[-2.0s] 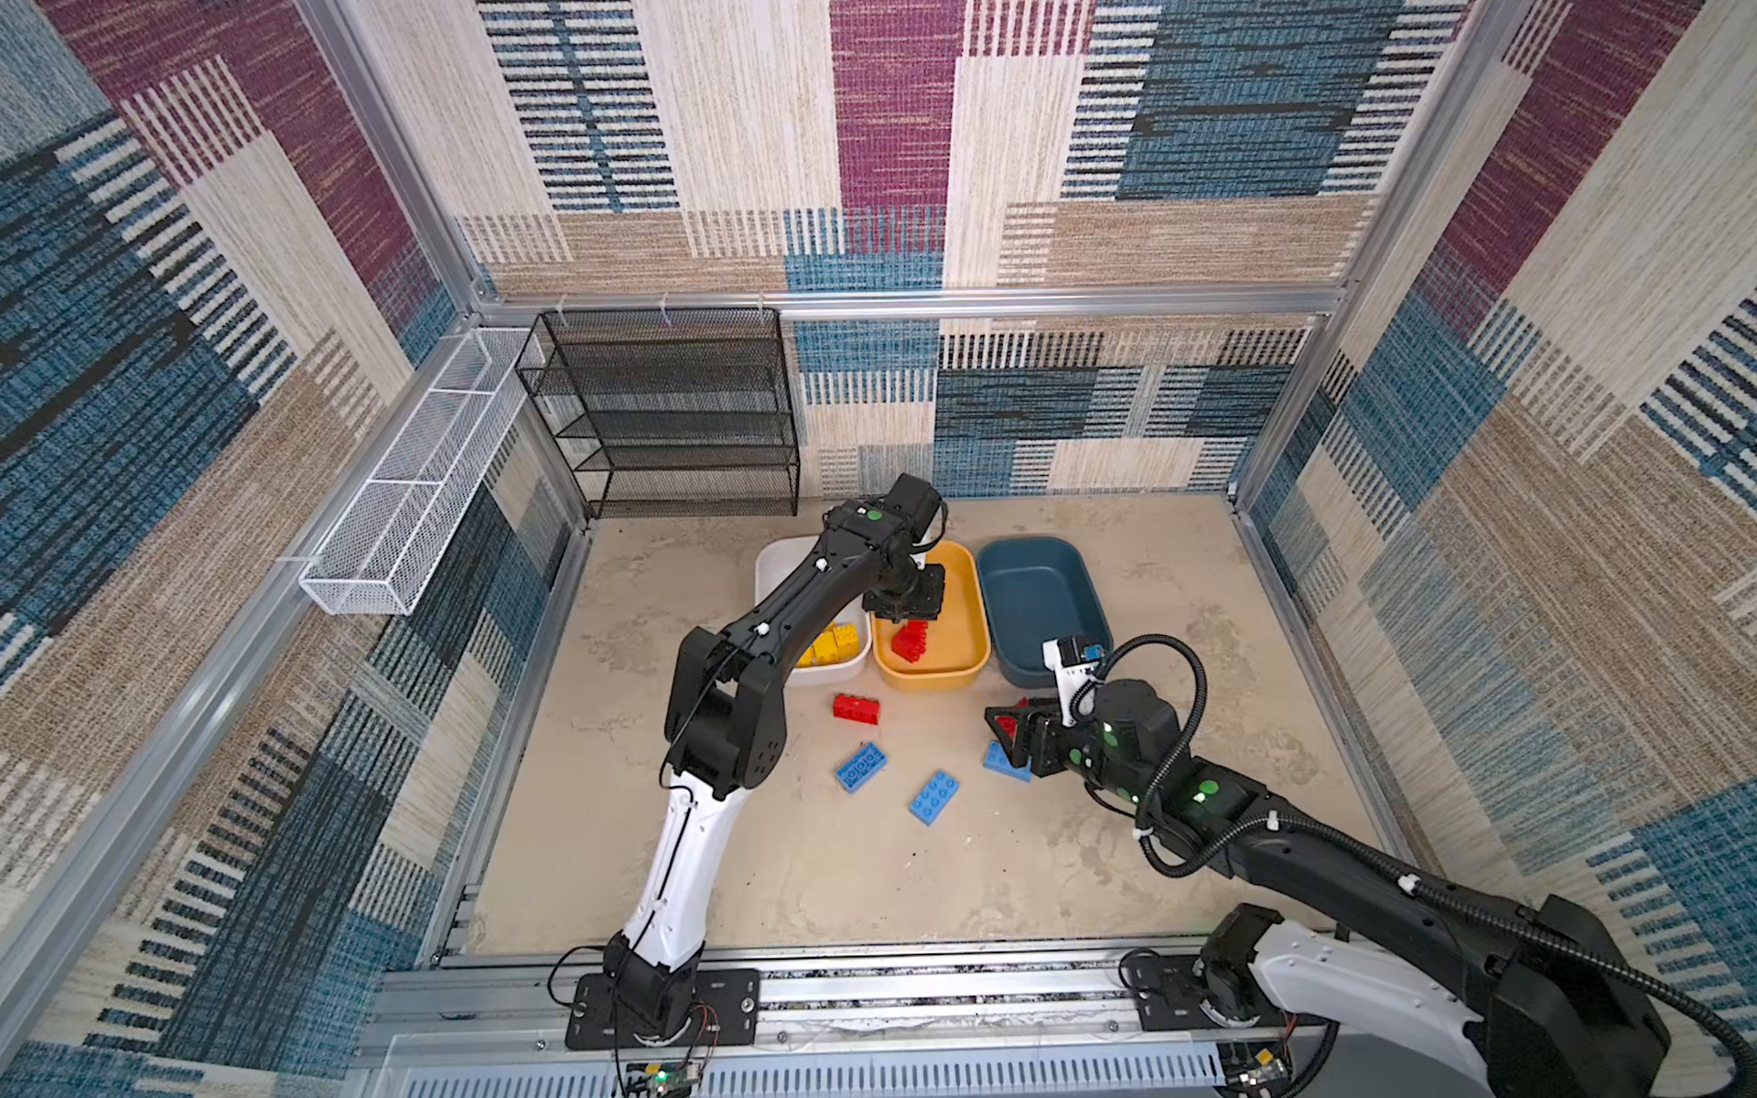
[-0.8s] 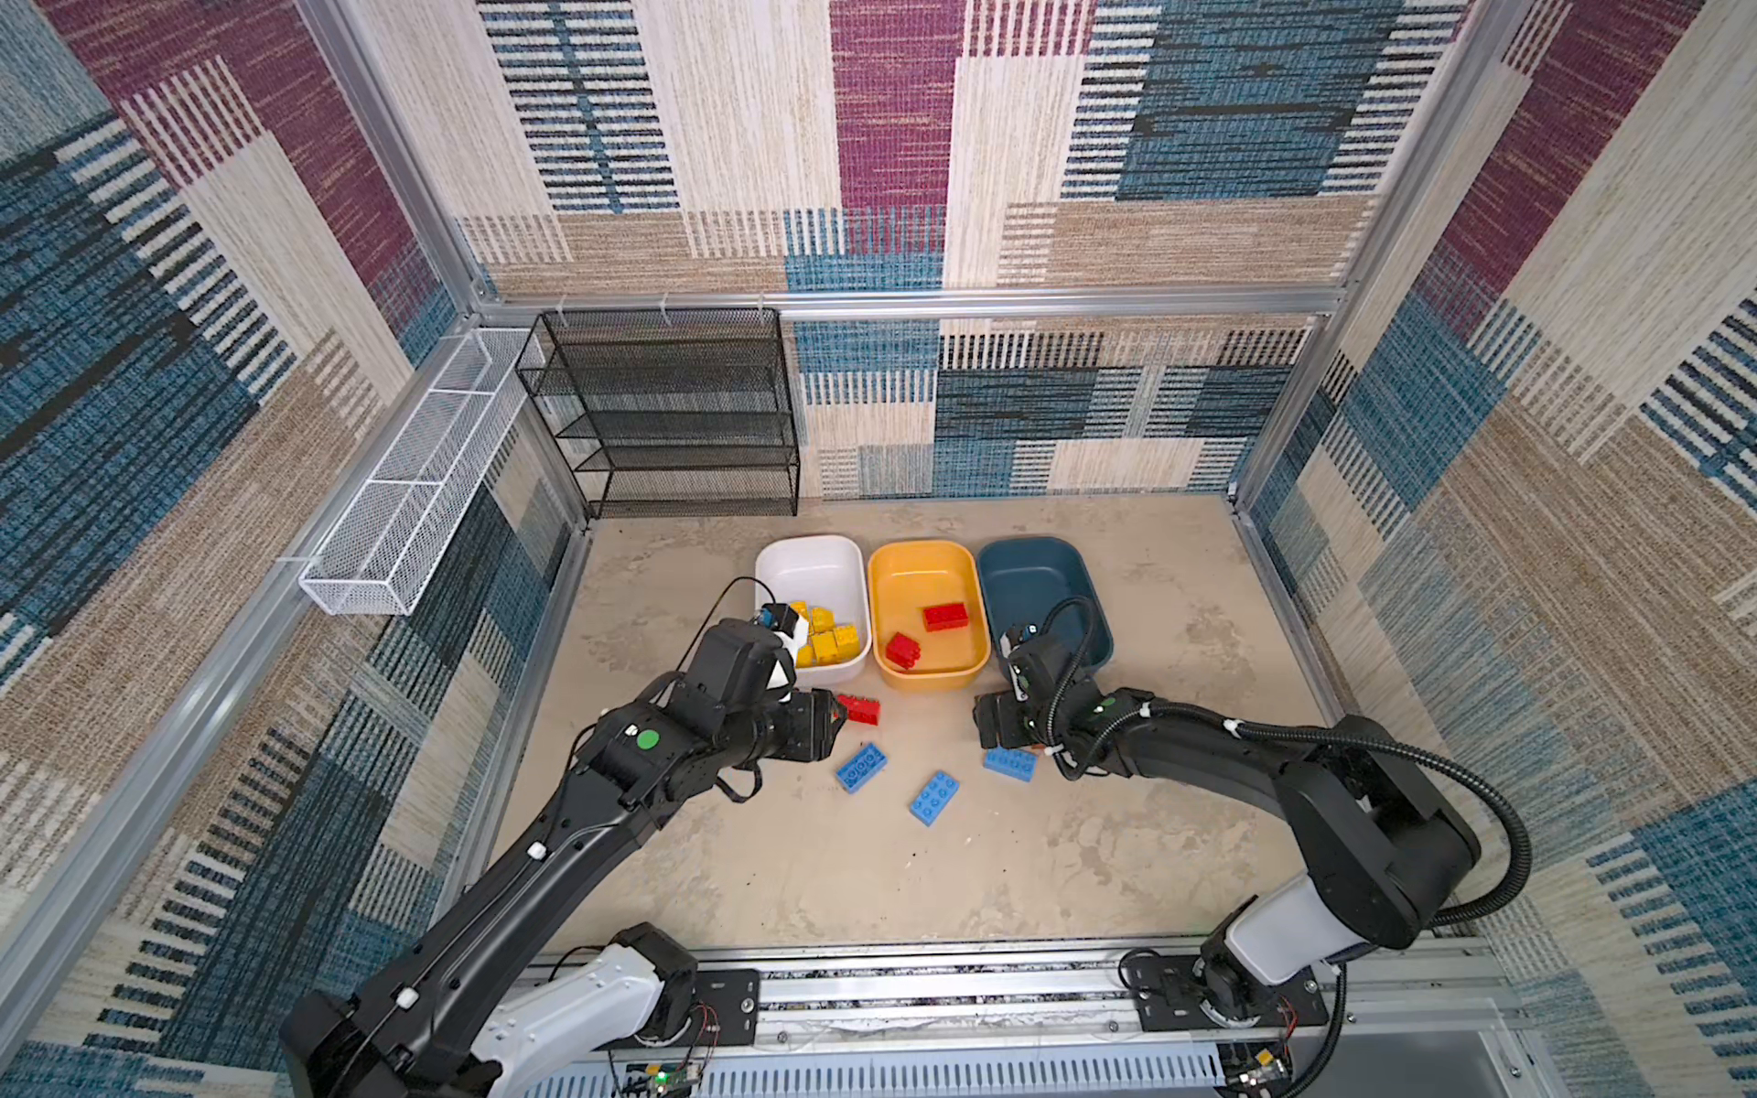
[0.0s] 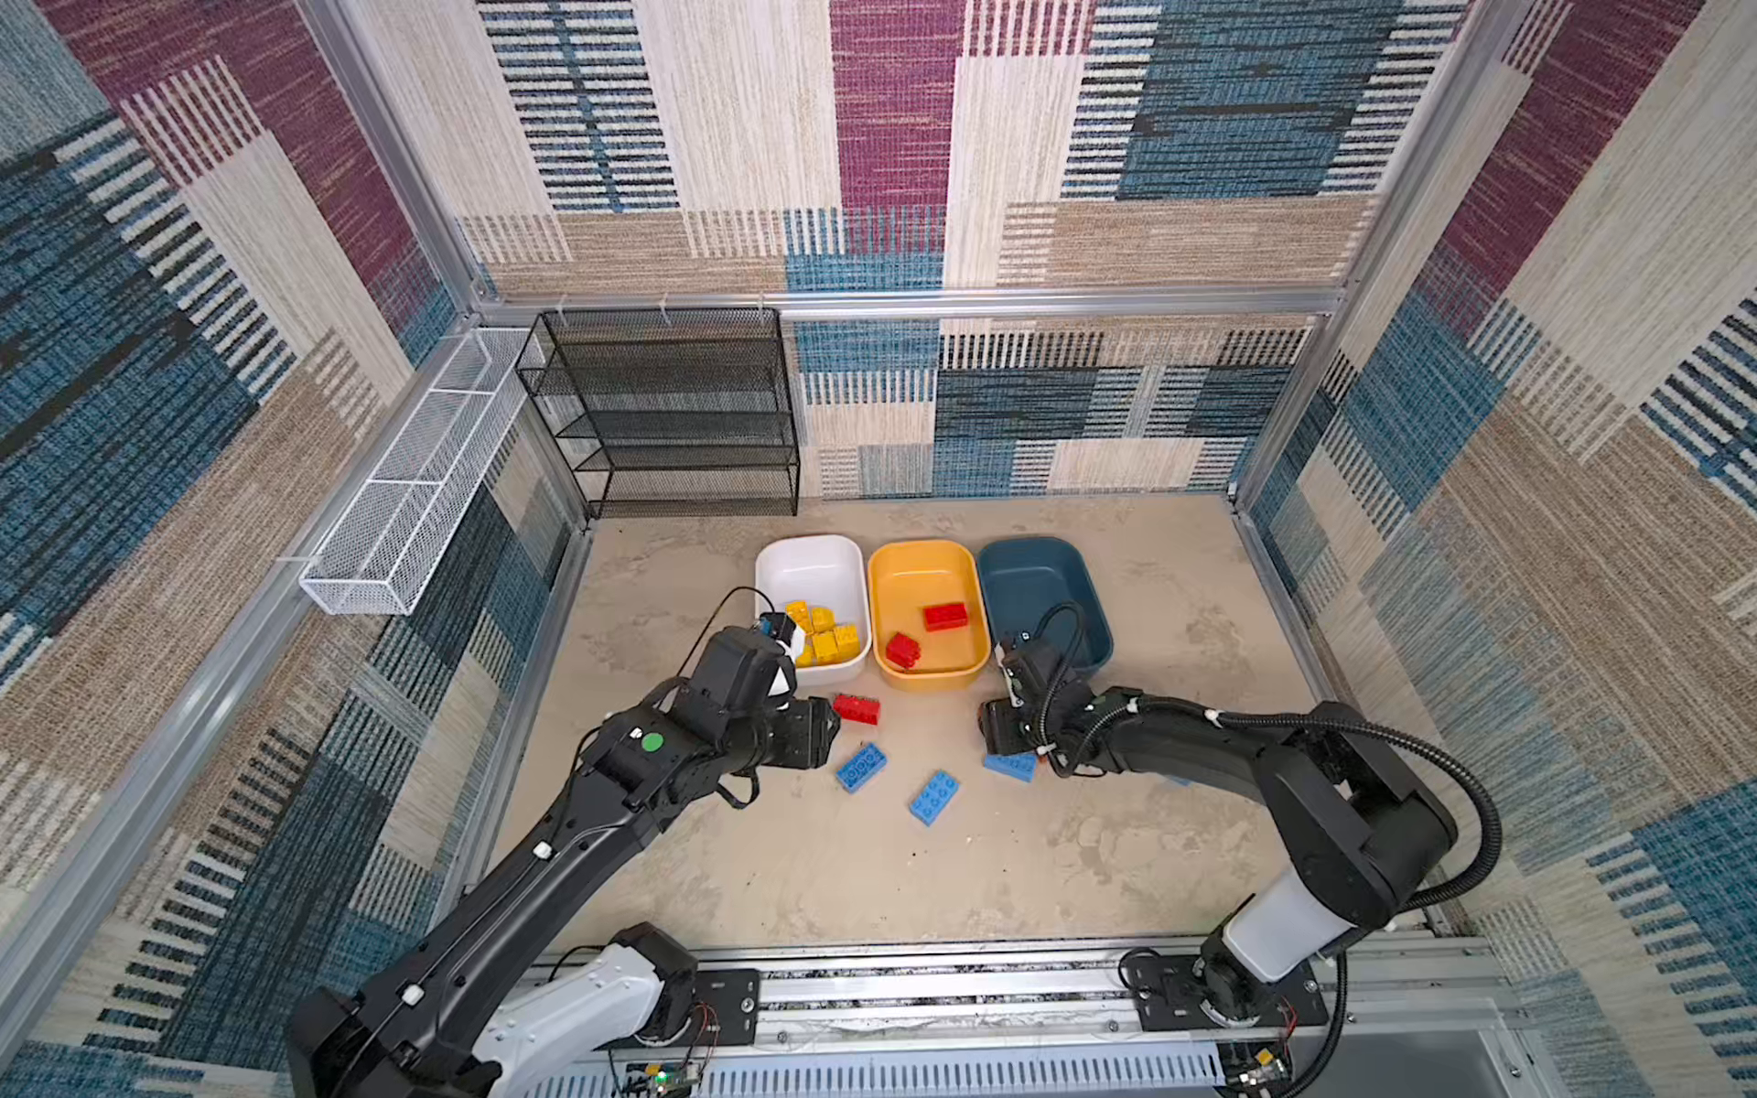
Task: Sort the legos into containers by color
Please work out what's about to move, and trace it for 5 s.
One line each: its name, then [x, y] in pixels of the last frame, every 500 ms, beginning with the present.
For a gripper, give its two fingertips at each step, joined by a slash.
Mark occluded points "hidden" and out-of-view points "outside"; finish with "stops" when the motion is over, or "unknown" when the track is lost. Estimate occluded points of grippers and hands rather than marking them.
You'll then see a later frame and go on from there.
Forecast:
red lego brick: hidden hidden [945, 637] [913, 616] [909, 627] [905, 638] stops
robot's left gripper: [793, 720]/[838, 723] [780, 739]/[825, 742] [762, 764]/[807, 765] [760, 772]/[806, 770] [768, 757]/[824, 757] [807, 729]/[865, 737] [829, 716]/[883, 728] [837, 715]/[886, 727] [853, 713]/[878, 720] [848, 723]/[883, 732] [847, 703]/[892, 707]
robot's right gripper: [982, 724]/[1023, 716] [971, 697]/[1011, 690] [936, 639]/[976, 631] [894, 613]/[933, 603] [904, 624]/[963, 608] [957, 670]/[1015, 646] [980, 688]/[1035, 662] stops

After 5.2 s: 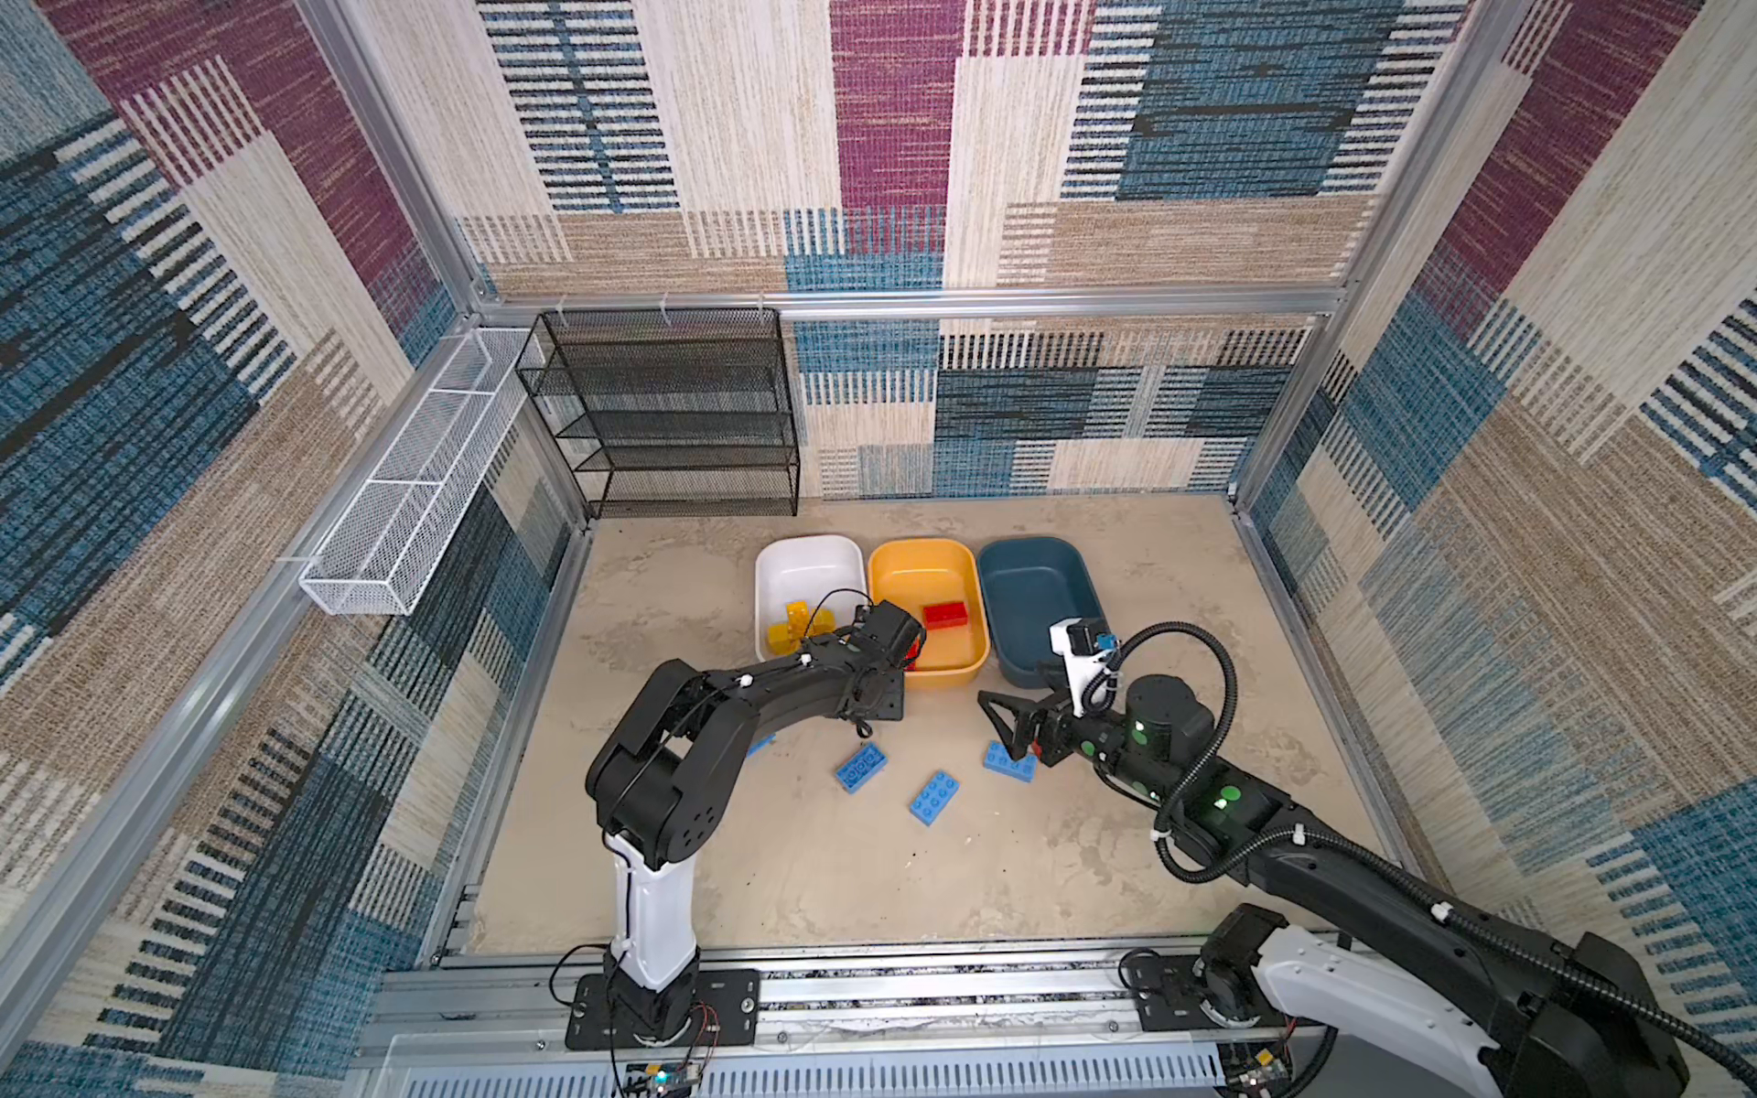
red lego brick: [1057, 741] [1057, 741] [1057, 741] hidden hidden hidden hidden hidden hidden hidden [925, 631]
robot's left gripper: [847, 700]/[888, 702] [851, 718]/[866, 719] [872, 678]/[890, 679] [921, 622]/[938, 624] [907, 608]/[945, 613] [861, 684]/[898, 687] [816, 729]/[852, 732] [802, 743]/[838, 746] [803, 745]/[839, 747] [774, 769]/[815, 769] [739, 784]/[810, 779]
robot's right gripper: [980, 696]/[1033, 668] [978, 699]/[1030, 670] [980, 700]/[1031, 671] [999, 718]/[1053, 700] [1018, 725]/[1079, 722] [1020, 735]/[1082, 742] [1011, 737]/[1070, 745] [1018, 728]/[1048, 731] [1015, 703]/[1035, 703] [952, 608]/[973, 605] [915, 599]/[955, 594]

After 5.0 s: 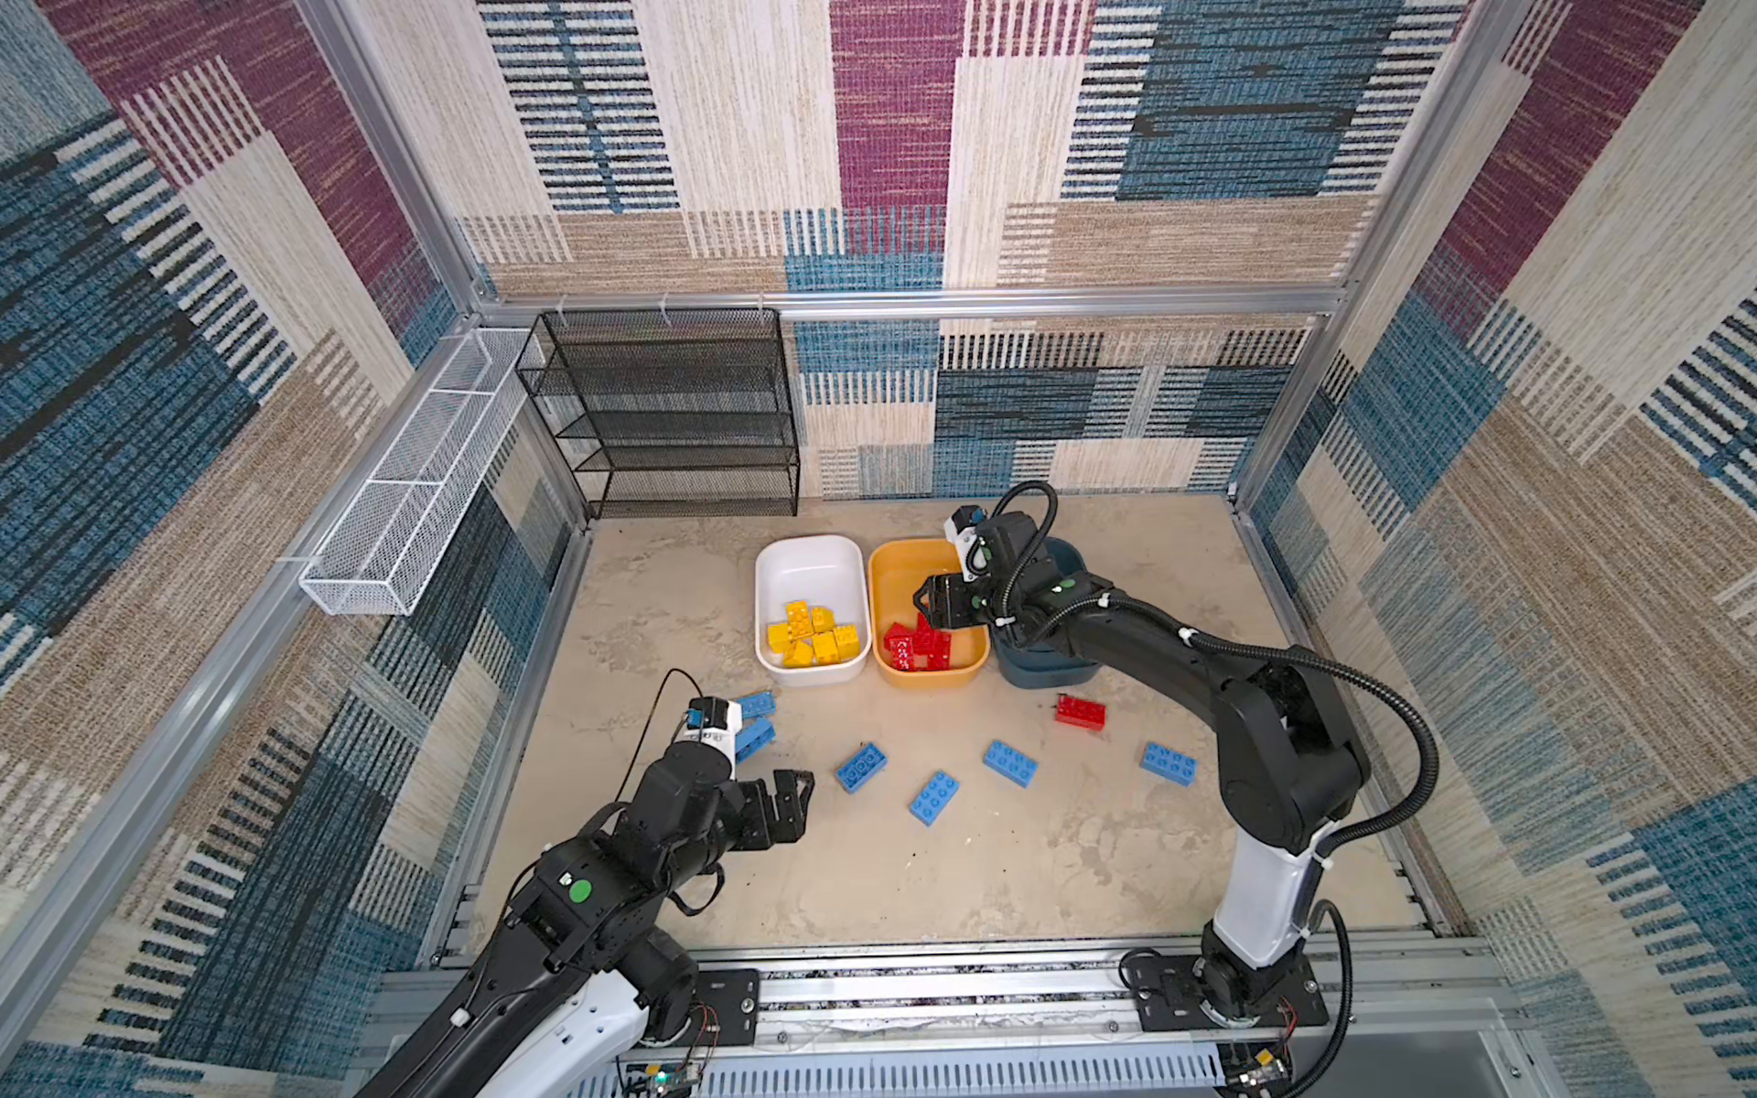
red lego brick: [1079, 711] hidden hidden hidden hidden hidden [988, 629] [973, 637] [958, 646] stops
robot's left gripper: [739, 784]/[810, 779] [752, 753]/[825, 749] [801, 745]/[870, 742] [815, 750]/[882, 747] [815, 758]/[881, 754] [811, 749]/[878, 745] [781, 719]/[853, 717] [771, 763]/[838, 762] [804, 769]/[865, 775] [839, 768]/[878, 777] [867, 738]/[888, 743]
robot's right gripper: [915, 599]/[955, 594] [954, 630]/[1012, 620] [1037, 698]/[1105, 704] [1047, 706]/[1114, 720] [1051, 703]/[1108, 714] [1060, 697]/[1103, 704] [978, 619]/[1020, 617] [921, 606]/[964, 601] [933, 608]/[987, 600] [986, 658]/[1040, 647] [1001, 697]/[1052, 685]

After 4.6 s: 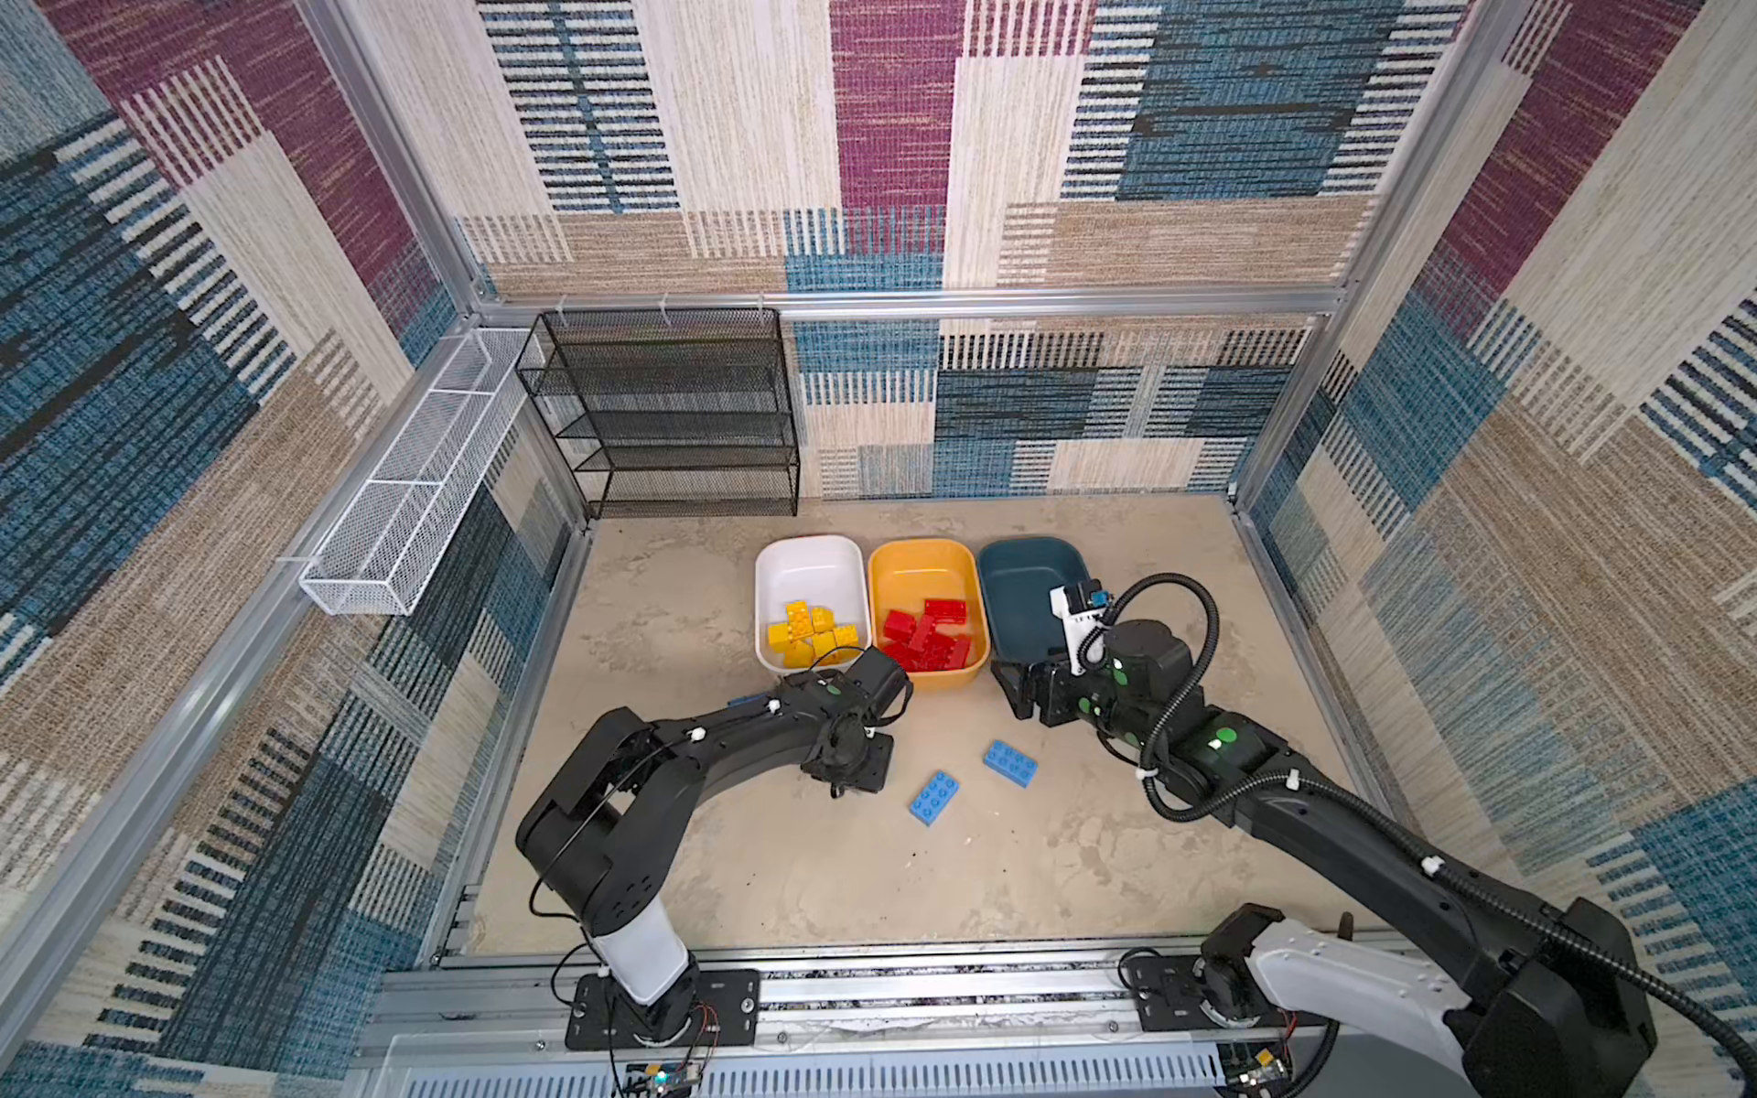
blue lego brick: [1010, 760] [1010, 760] [1010, 760] [1010, 760] hidden hidden hidden [1016, 593] [1015, 600] [1014, 612] [1013, 624]
robot's left gripper: [845, 770]/[874, 776] [887, 709]/[908, 714] [1000, 625]/[1021, 630] [1012, 623]/[1047, 630] [936, 614]/[987, 631] [851, 689]/[904, 706] [802, 746]/[855, 759] [791, 798]/[843, 809] [802, 808]/[852, 818] [860, 780]/[909, 794] [914, 783]/[950, 800]
robot's right gripper: [992, 665]/[1046, 653] [1002, 706]/[1053, 694] [1005, 745]/[1050, 735] [1004, 752]/[1050, 742] [1000, 756]/[1055, 749] [990, 764]/[1038, 753] [994, 758]/[1015, 753] [989, 634]/[1011, 632] [1013, 589]/[1040, 590] [1021, 609]/[1073, 611] [1056, 645]/[1108, 648]

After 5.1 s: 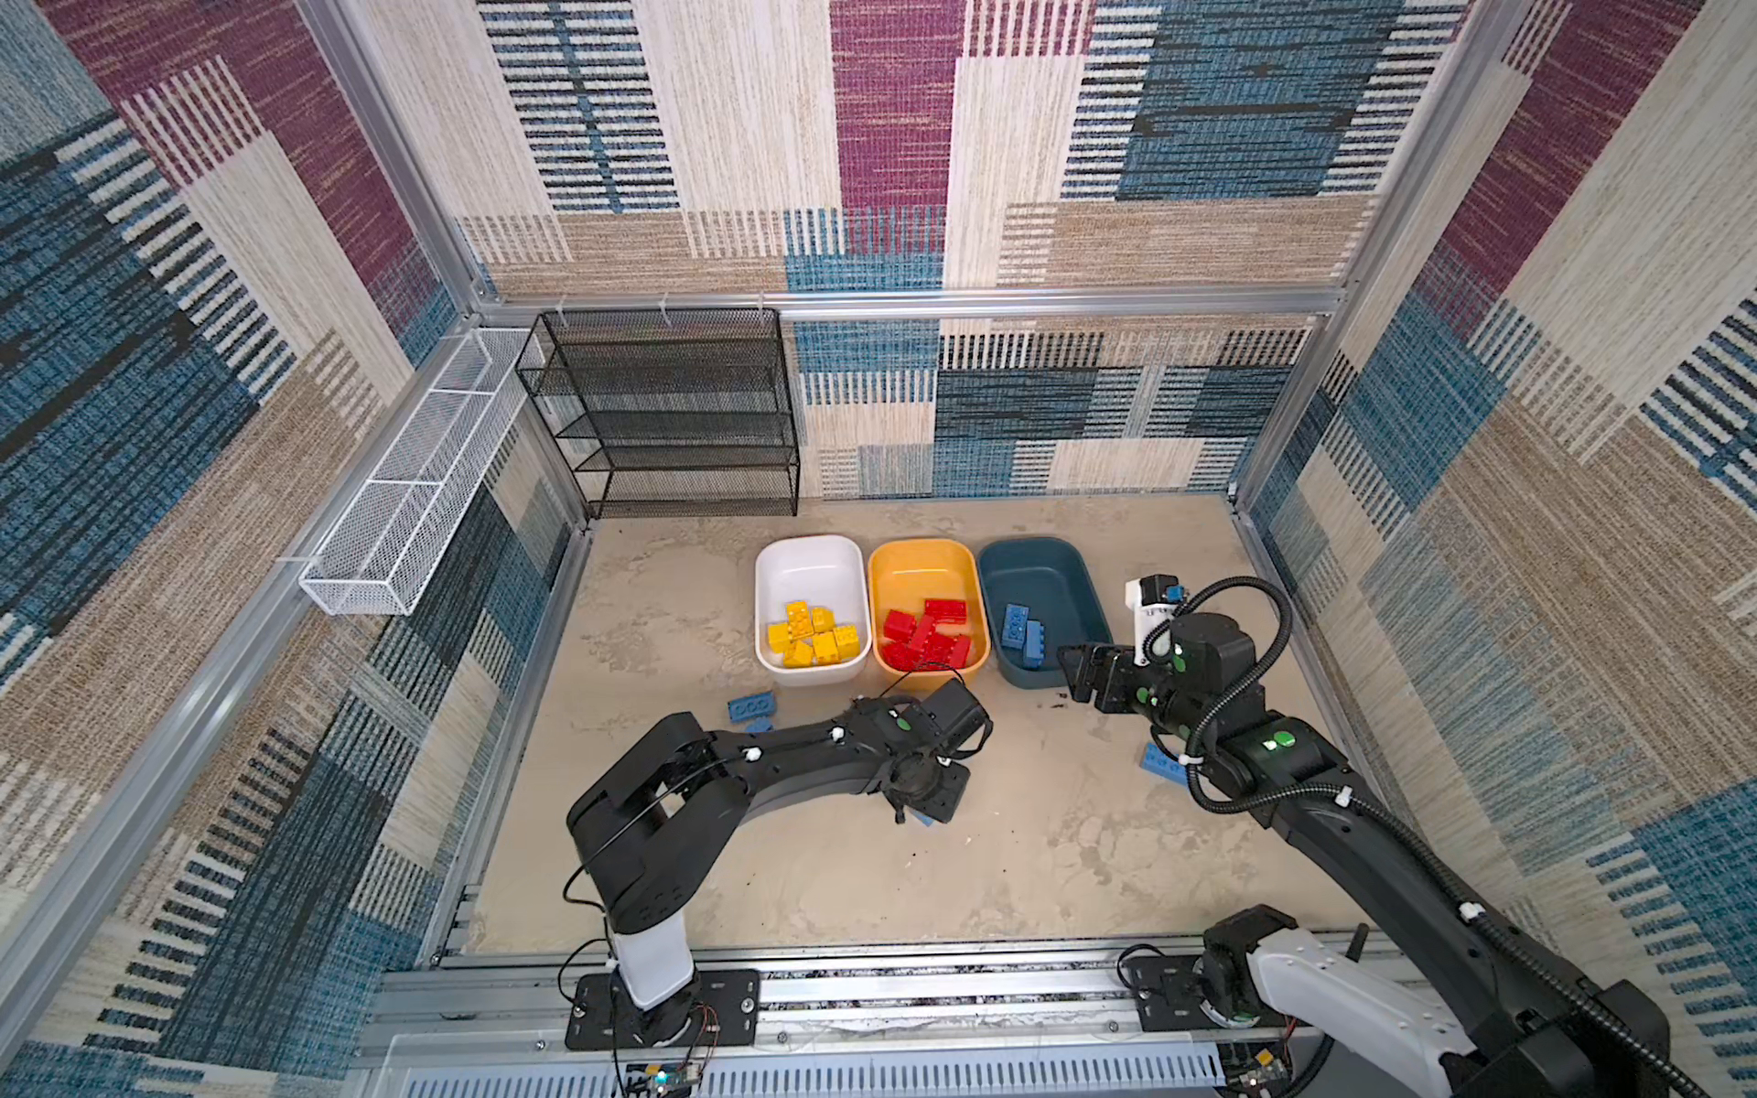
blue lego brick: [933, 796] hidden hidden hidden [1044, 640] stops
blue lego brick: [1169, 763] hidden hidden hidden hidden hidden hidden hidden hidden hidden [1046, 629]
robot's left gripper: [922, 786]/[951, 801] [950, 764]/[970, 775] [1013, 649]/[1034, 659] [1033, 628]/[1053, 636] [1006, 612]/[1055, 631] [932, 697]/[982, 714] [885, 762]/[933, 776] [872, 785]/[920, 797] [855, 776]/[903, 785] [767, 777]/[825, 769] [706, 787]/[778, 760]
robot's right gripper: [1058, 651]/[1110, 654] [1066, 659]/[1118, 660] [1084, 693]/[1131, 698] [1097, 699]/[1142, 709] [1108, 703]/[1169, 736] [1135, 747]/[1203, 789] [1137, 736]/[1204, 776] [1134, 740]/[1183, 765] [1114, 719]/[1158, 738] [1068, 606]/[1107, 616] [1026, 575]/[1083, 587]

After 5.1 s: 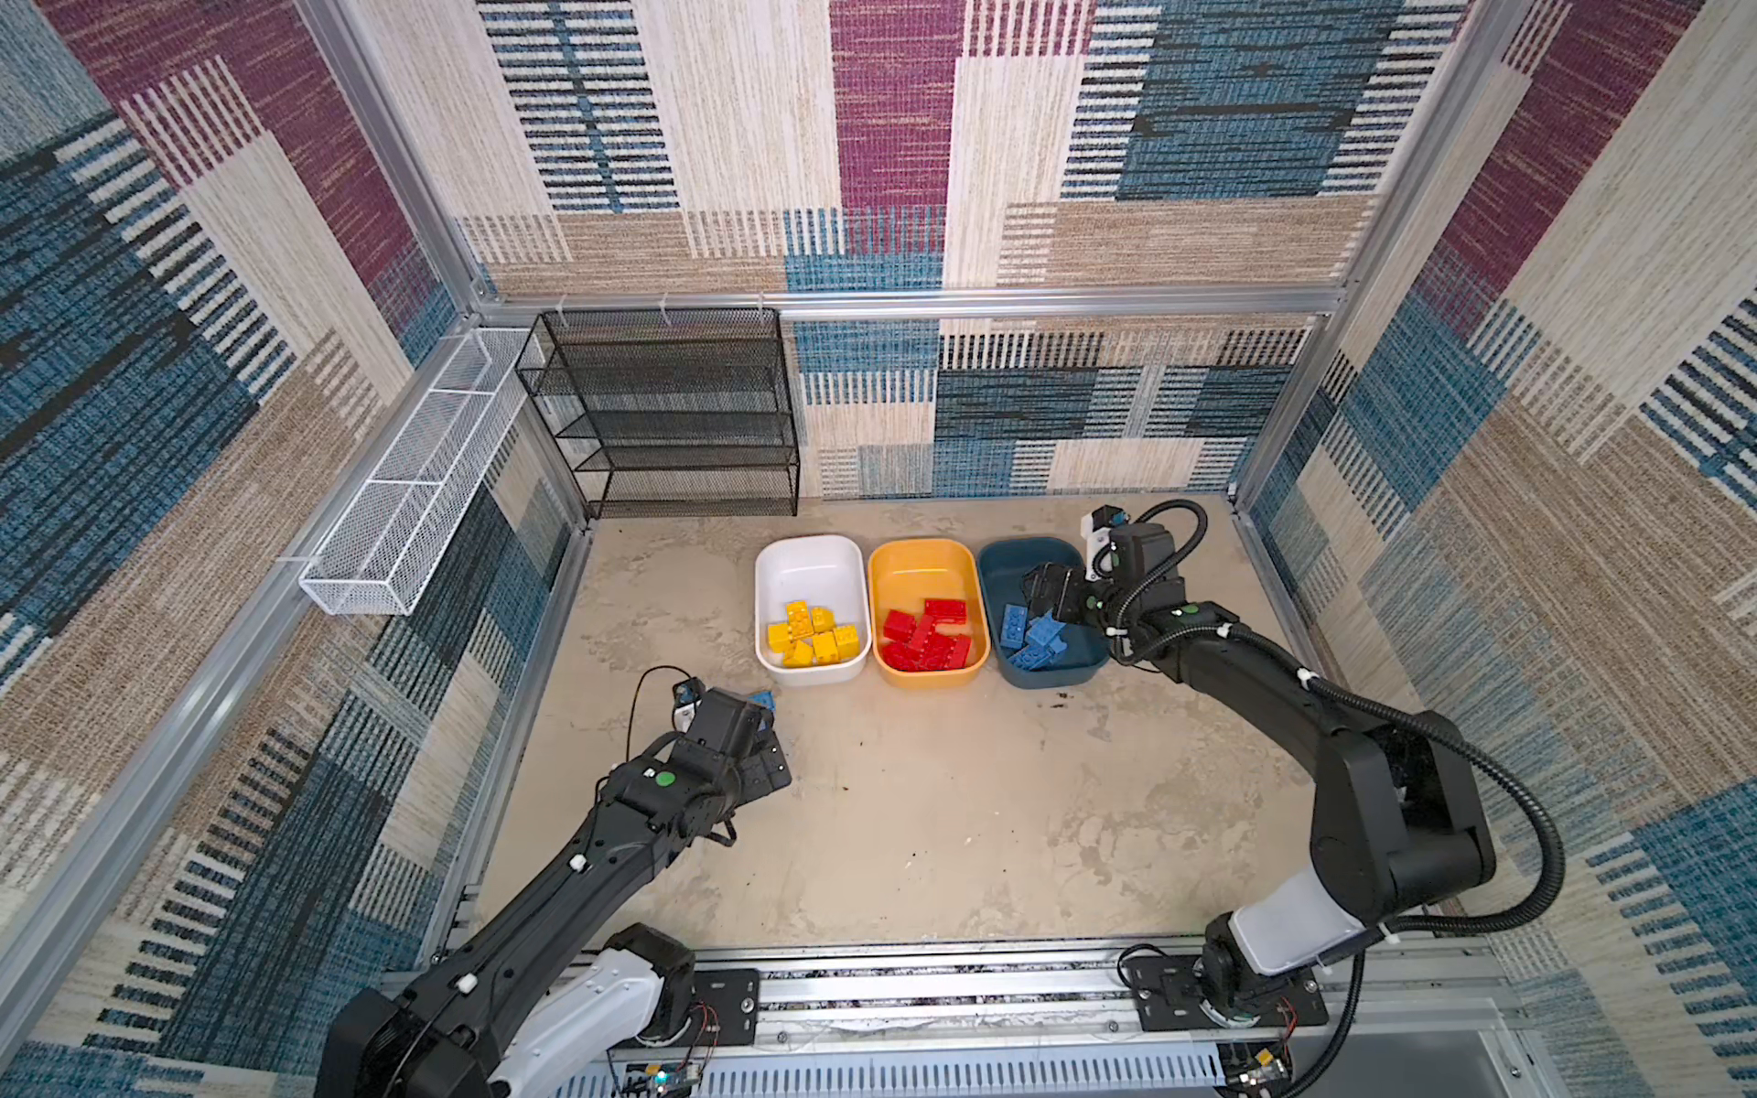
robot's left gripper: [700, 785]/[771, 756] [712, 756]/[772, 728] [732, 744]/[774, 726] [754, 713]/[798, 698] [893, 632]/[938, 630] [1005, 621]/[1048, 624] [1008, 593]/[1075, 598] [853, 623]/[923, 620] [724, 729]/[794, 713] [726, 727]/[790, 708] [734, 710]/[773, 698]
robot's right gripper: [1020, 581]/[1077, 592] [1011, 622]/[1069, 623] [1023, 640]/[1083, 640] [1025, 656]/[1084, 653] [1030, 691]/[1084, 689] [1040, 711]/[1093, 713] [1044, 708]/[1095, 709] [995, 705]/[1046, 699] [902, 704]/[953, 686] stops

